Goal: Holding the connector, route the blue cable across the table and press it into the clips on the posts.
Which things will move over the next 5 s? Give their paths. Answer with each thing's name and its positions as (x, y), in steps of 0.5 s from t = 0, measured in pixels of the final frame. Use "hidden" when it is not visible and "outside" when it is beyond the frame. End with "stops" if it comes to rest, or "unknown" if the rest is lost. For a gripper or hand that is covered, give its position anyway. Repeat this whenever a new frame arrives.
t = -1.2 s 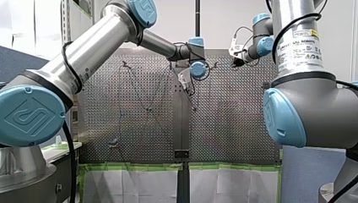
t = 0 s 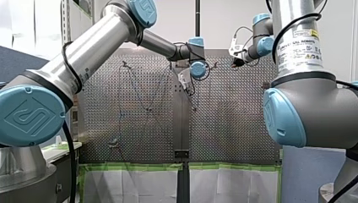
robot's left gripper: (201, 70) (201, 73) (202, 80) (202, 80) (202, 80) (209, 74) (208, 70) (203, 59) (193, 50) (188, 47) (187, 57)
robot's right gripper: (234, 63) (234, 63) (234, 63) (236, 73) (236, 75) (237, 61) (237, 61) (236, 62) (233, 62) stops

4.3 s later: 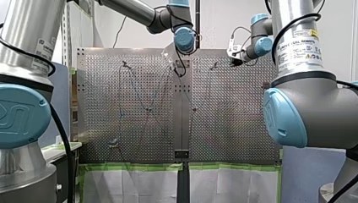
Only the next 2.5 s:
robot's left gripper: (188, 45) (187, 53) (186, 62) (184, 69) stops

